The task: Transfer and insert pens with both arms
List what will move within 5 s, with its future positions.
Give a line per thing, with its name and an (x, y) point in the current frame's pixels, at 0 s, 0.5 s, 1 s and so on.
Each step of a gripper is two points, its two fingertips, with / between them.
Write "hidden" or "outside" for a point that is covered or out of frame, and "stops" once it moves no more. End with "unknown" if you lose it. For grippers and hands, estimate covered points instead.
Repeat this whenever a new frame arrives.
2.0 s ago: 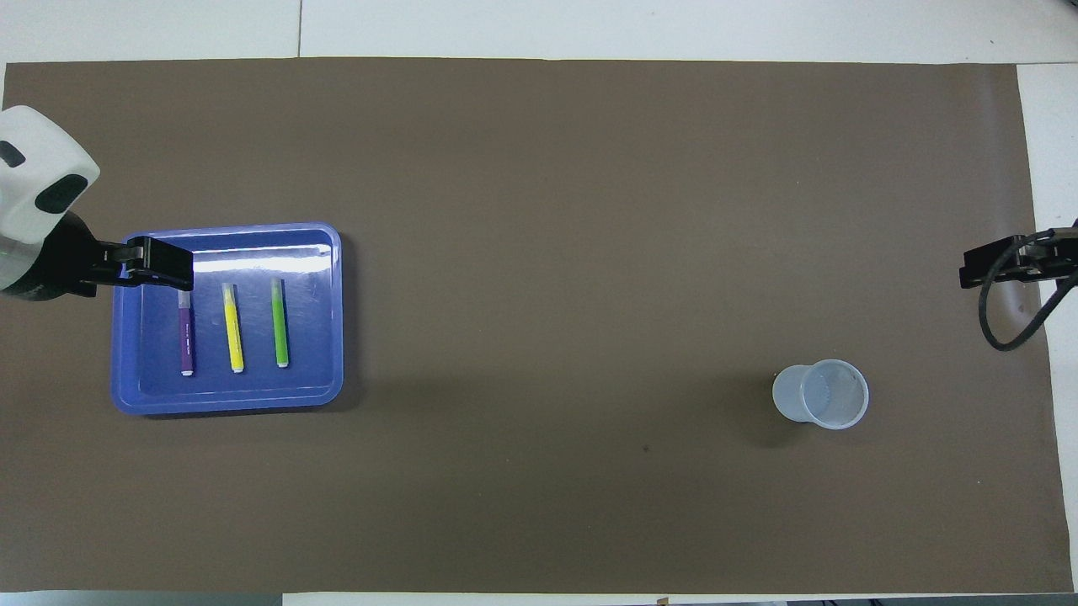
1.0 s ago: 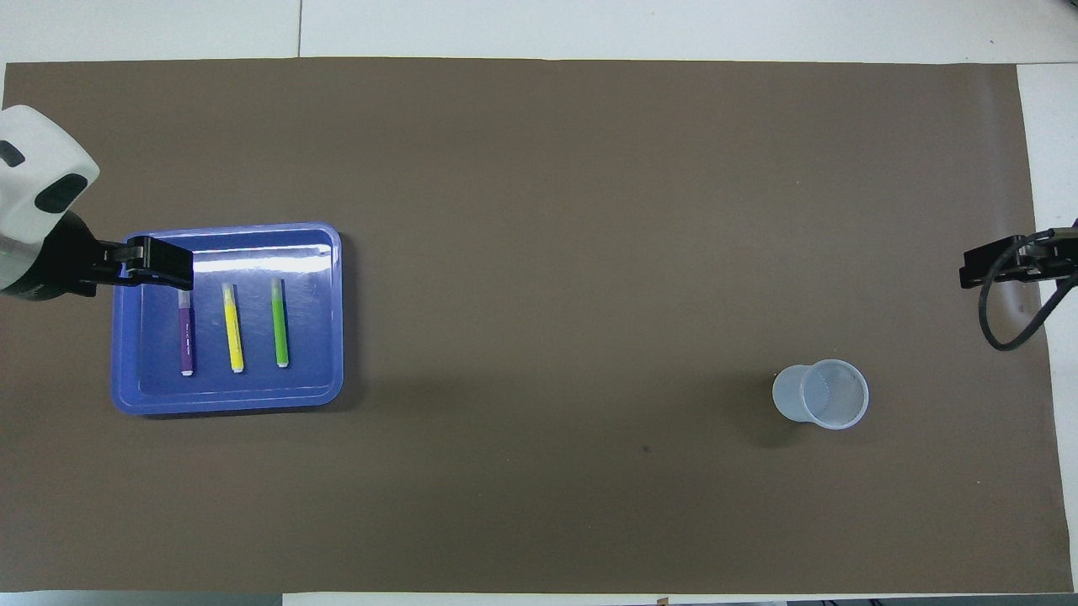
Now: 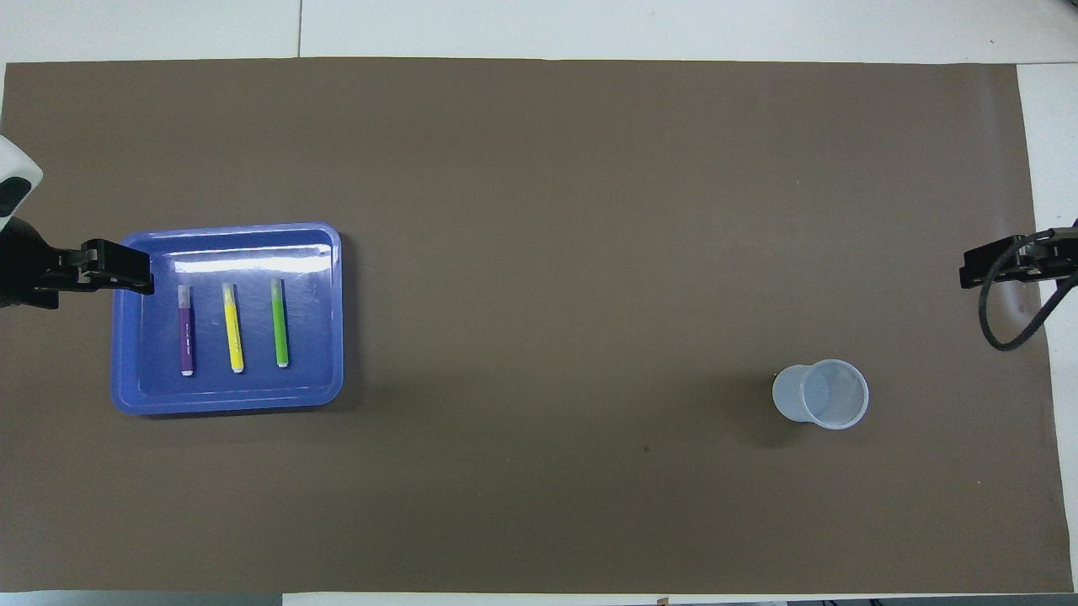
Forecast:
robot's left gripper: (150, 285)/(60, 298) (154, 275)/(66, 288) (165, 263)/(77, 274) (173, 272)/(85, 282) (168, 279)/(81, 290) (145, 300)/(64, 306) (157, 306)/(87, 314) (181, 304)/(118, 308) (193, 303)/(133, 303) (205, 309)/(149, 307) (205, 314)/(157, 308)

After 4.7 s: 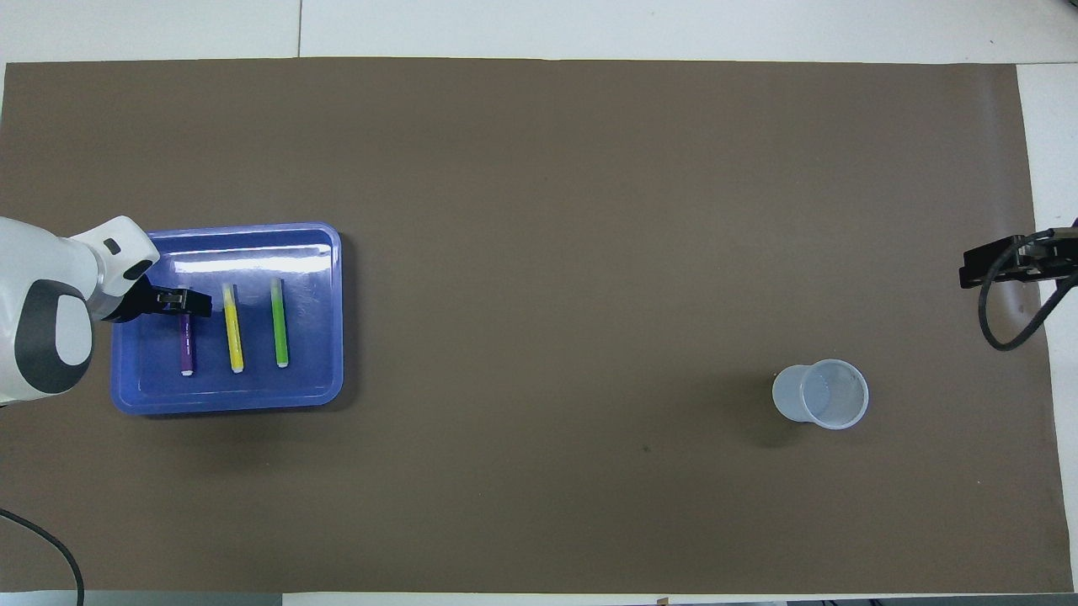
purple pen: (185, 330) (185, 330) (183, 330) (180, 330) (178, 313) (237, 301) (356, 303) (472, 310) (572, 319) (641, 331) (660, 338)
robot's left gripper: (209, 311)/(157, 306) (205, 314)/(159, 309) (193, 314)/(179, 313) (190, 314)/(180, 312) (187, 289)/(176, 289) (233, 267)/(221, 270) (350, 278)/(340, 288) (461, 295)/(455, 309) (561, 302)/(559, 316) (618, 325)/(619, 340) (640, 339)/(642, 353)
robot's right gripper: (1060, 281)/(969, 280) (1060, 281)/(969, 280) (1060, 281)/(969, 280) (1060, 281)/(969, 280) (1060, 281)/(969, 280) (1060, 281)/(969, 280) (1060, 281)/(969, 280) (1052, 282)/(963, 282) (907, 281)/(848, 271) (778, 306)/(718, 296) (731, 311)/(673, 299)

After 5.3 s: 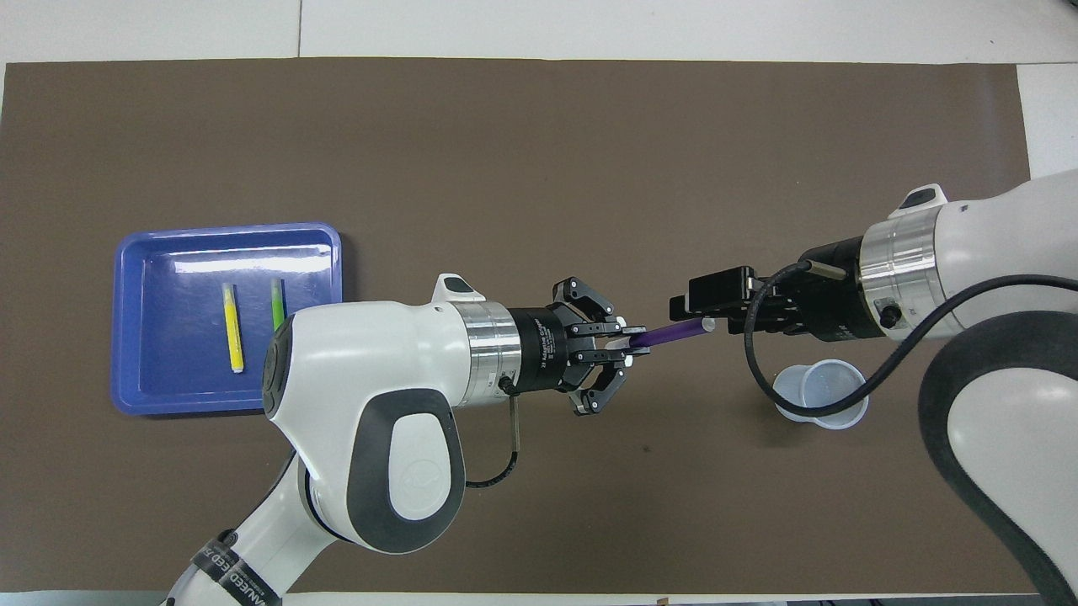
purple pen: (660, 335) (660, 335) (662, 329) (664, 327) (667, 327) (669, 327) (762, 352) (860, 379) (848, 382) (824, 383) (819, 389)
robot's left gripper: (639, 334)/(642, 348) (640, 330)/(643, 345) (643, 328)/(646, 343) (642, 325)/(646, 339) (648, 326)/(652, 341) (640, 304)/(658, 366) (572, 287)/(580, 367) (471, 285)/(455, 358) (367, 277)/(326, 335) (250, 287)/(186, 307) (243, 296)/(185, 299)
robot's right gripper: (729, 324)/(676, 311) (717, 328)/(674, 318) (708, 328)/(678, 321) (703, 328)/(680, 322) (698, 327)/(687, 324) (725, 322)/(713, 320) (884, 334)/(870, 337) (900, 371)/(887, 374) (878, 377)/(865, 380) (891, 379)/(841, 389) (900, 347)/(833, 364)

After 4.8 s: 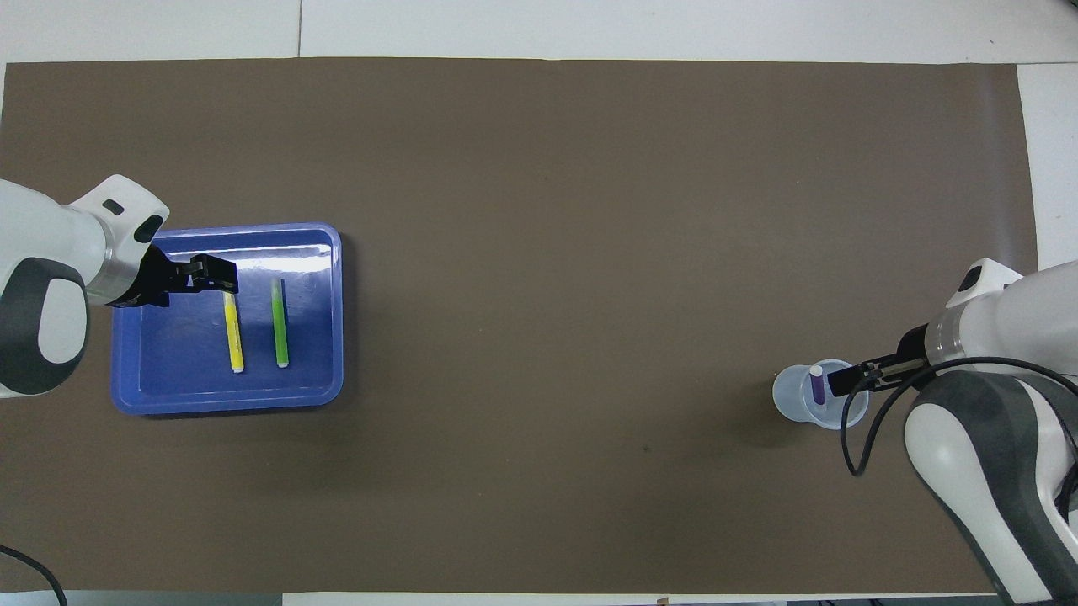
yellow pen: (232, 328) (232, 328) (232, 328) (233, 328) (225, 320) (321, 287) (453, 292) (526, 313) (531, 319) stops
robot's left gripper: (237, 290)/(175, 297) (251, 301)/(200, 304) (254, 315)/(213, 318) (240, 315)/(230, 316) (225, 300)/(214, 302) (318, 258)/(310, 268) (456, 289)/(452, 301) (522, 312)/(520, 325) stops
robot's right gripper: (900, 362)/(834, 377) (856, 338)/(792, 344) (721, 361)/(664, 343) (683, 361)/(631, 333) (665, 362)/(613, 332) (644, 352)/(593, 320) (599, 349)/(556, 310) (578, 350)/(539, 315) (575, 344)/(541, 316) (578, 327)/(552, 305) (574, 326)/(552, 307)

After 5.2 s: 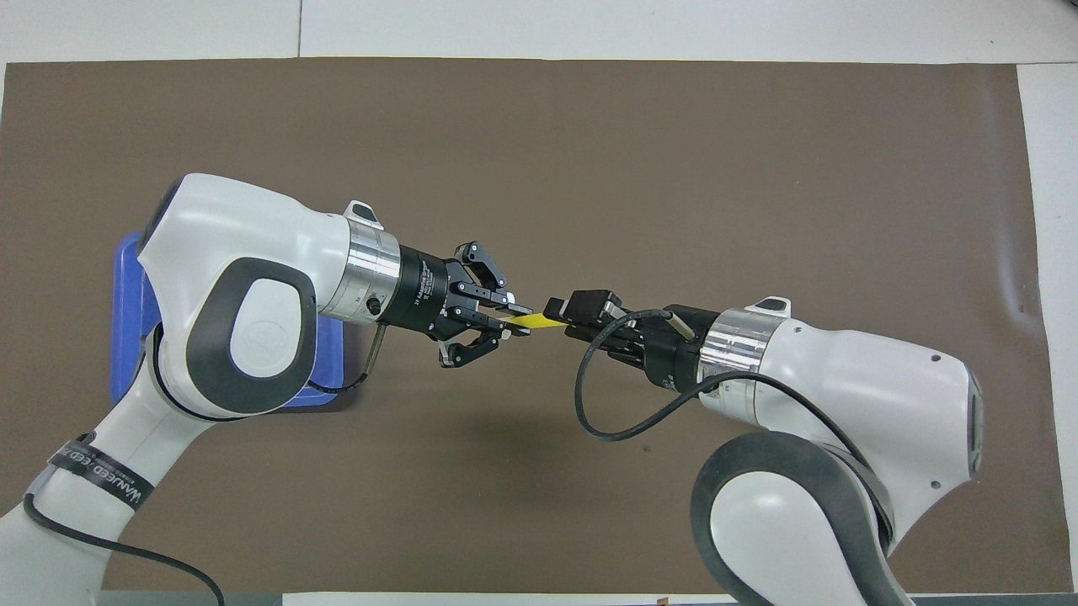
yellow pen: (534, 320) (532, 318) (653, 342) (827, 376) (852, 381) (843, 390) (844, 396) (839, 389) stops
robot's left gripper: (526, 316)/(524, 330) (524, 313)/(522, 326) (512, 271)/(504, 347) (439, 266)/(420, 336) (337, 238)/(306, 301) (289, 265)/(229, 291) (280, 297)/(220, 291) (294, 311)/(240, 302) (294, 317)/(258, 313) (284, 315)/(274, 314) (268, 308)/(258, 308)
robot's right gripper: (571, 326)/(551, 310) (567, 321)/(558, 314) (643, 347)/(632, 344) (856, 360)/(842, 364) (873, 365)/(860, 370) (866, 370)/(845, 378) (845, 337)/(785, 352) (707, 346)/(656, 321) (627, 352)/(576, 313) (615, 353)/(566, 311) (612, 352)/(564, 309)

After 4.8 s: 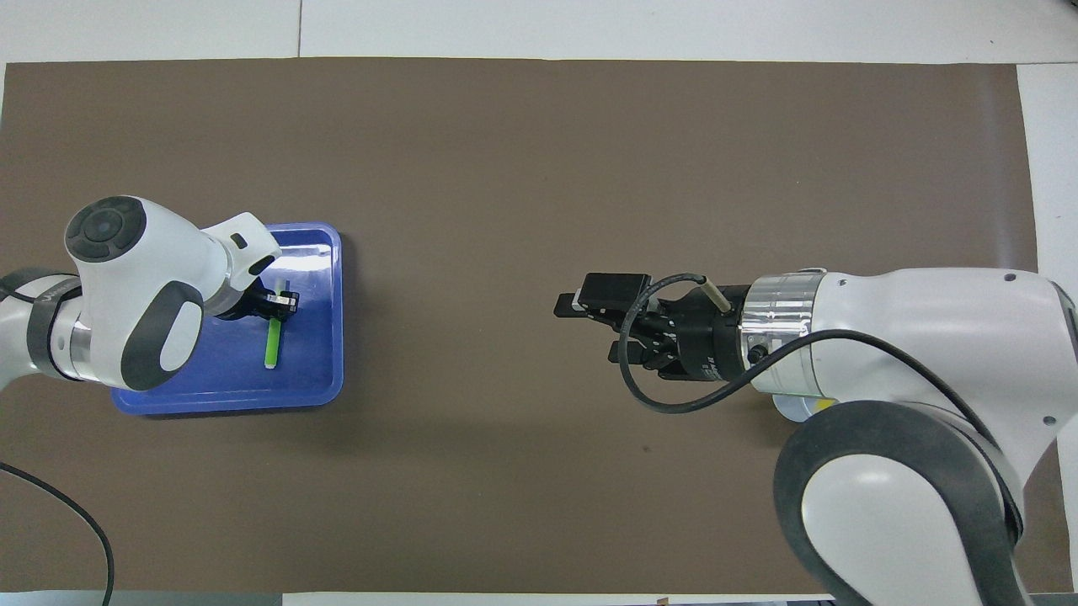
green pen: (276, 325) (265, 297) (368, 286) (444, 290) (492, 308) (508, 322) (510, 325) (512, 322) (515, 320) (760, 352) (849, 374)
robot's left gripper: (280, 314)/(270, 313) (277, 280)/(266, 284) (395, 278)/(388, 290) (466, 288)/(463, 301) (492, 303)/(490, 316) (513, 320)/(512, 333) (512, 319)/(511, 333) (510, 317)/(509, 330) (508, 294)/(504, 348) (468, 275)/(445, 348) (345, 269)/(292, 324)
robot's right gripper: (612, 351)/(564, 309) (611, 352)/(563, 310) (590, 352)/(542, 313) (574, 344)/(529, 303) (564, 346)/(520, 307) (550, 342)/(517, 313) (556, 334)/(527, 306) (544, 324)/(535, 316) (552, 322)/(543, 314) (765, 341)/(753, 340) (868, 362)/(855, 367)

